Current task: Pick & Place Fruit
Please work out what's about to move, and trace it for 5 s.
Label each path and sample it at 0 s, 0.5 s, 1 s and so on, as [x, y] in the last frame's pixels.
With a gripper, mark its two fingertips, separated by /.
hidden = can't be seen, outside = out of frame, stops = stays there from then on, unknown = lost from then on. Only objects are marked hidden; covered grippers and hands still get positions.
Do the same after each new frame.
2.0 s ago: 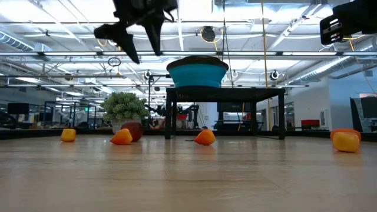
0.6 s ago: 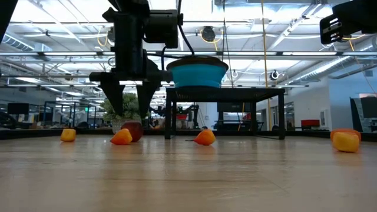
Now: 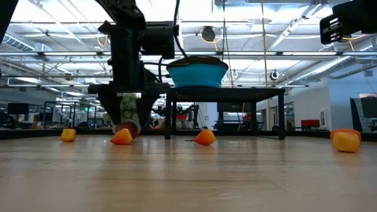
red apple: [127, 131] [129, 131] [129, 131] [127, 131] [135, 103] [141, 84] hidden hidden hidden hidden hidden
robot's left gripper: [118, 127]/[141, 129] [122, 131]/[143, 132] [122, 131]/[141, 133] [121, 132]/[135, 133] [127, 119]/[138, 119] [163, 47]/[168, 36] outside outside outside outside outside

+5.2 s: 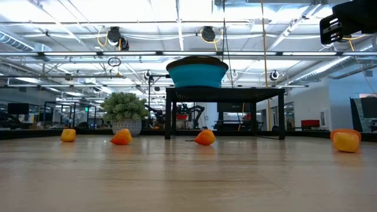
red apple: hidden hidden [191, 2] [188, 14] hidden hidden hidden hidden hidden hidden hidden
robot's left gripper: outside outside [190, 2]/outside [184, 13]/[189, 5] [195, 33]/[200, 28] [203, 58]/[208, 54] [205, 64]/[209, 61] [205, 70]/[210, 68] [203, 71]/[210, 68] [194, 46]/[204, 37] [199, 18]/[208, 3]

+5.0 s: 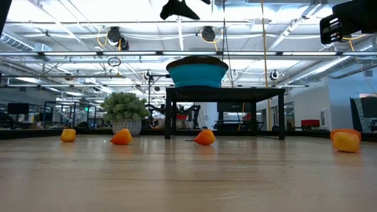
robot's left gripper: [199, 18]/[208, 3] outside outside outside outside [213, 12]/[213, 12] [179, 14]/[180, 13] [144, 30]/[144, 30] [123, 38]/[122, 37] [115, 30]/[115, 29] [116, 30]/[116, 30]
robot's right gripper: [335, 12]/[335, 12] [335, 12]/[335, 12] [335, 12]/[335, 12] outside outside [328, 2]/[328, 2] [315, 16]/[315, 17] [301, 24]/[301, 24] [296, 18]/[296, 18] [302, 32]/[302, 32] [307, 52]/[307, 52]

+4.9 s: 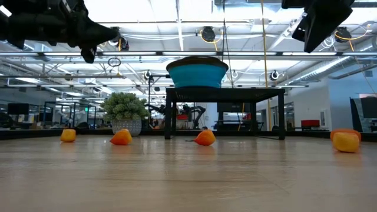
round orange fruit: [345, 138] [345, 138] [345, 138] [345, 138] [345, 138] [345, 138] [345, 138] [345, 138] [345, 138] [345, 138] [337, 123]
robot's left gripper: [117, 33]/[117, 33] [101, 27]/[101, 27] [91, 34]/[91, 34] [90, 45]/[90, 44] stops
robot's right gripper: [307, 52]/[307, 52] [307, 48]/[307, 48] [305, 48]/[305, 49] [321, 56]/[316, 62] [345, 68]/[329, 77] [352, 110]/[336, 111] [346, 131]/[334, 129] [343, 133]/[332, 131] [345, 142]/[335, 138] [341, 141]/[335, 139] [336, 133]/[330, 132]

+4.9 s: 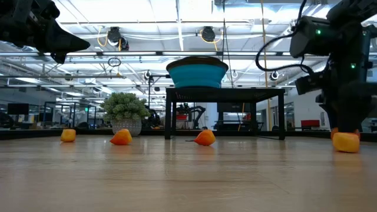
round orange fruit: [345, 136] [302, 71] hidden hidden hidden hidden [227, 15] [210, 29] [205, 55] hidden hidden
robot's right gripper: [340, 139]/[334, 137] [296, 67]/[290, 77] outside outside outside outside [221, 10]/[222, 16] [204, 27]/[207, 29] [199, 51]/[202, 52] [201, 57]/[203, 57] [201, 59]/[203, 60]

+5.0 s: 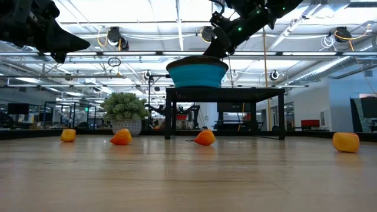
robot's left gripper: [90, 47]/[90, 46] [90, 47]/[90, 46] [90, 47]/[90, 46] [90, 47]/[90, 46] [92, 38]/[91, 37] [92, 33]/[92, 33] [92, 33]/[92, 33] [92, 33]/[92, 33] [106, 37]/[106, 37] [124, 38]/[124, 38] [115, 49]/[115, 49]
robot's right gripper: [201, 59]/[203, 60] [201, 58]/[203, 60] [200, 58]/[204, 60] [202, 45]/[206, 48] [215, 31]/[215, 32] [228, 14]/[228, 14] [250, 8]/[250, 8] [279, 10]/[279, 10] [294, 13]/[294, 13] [305, 11]/[305, 11] [303, 25]/[303, 25]

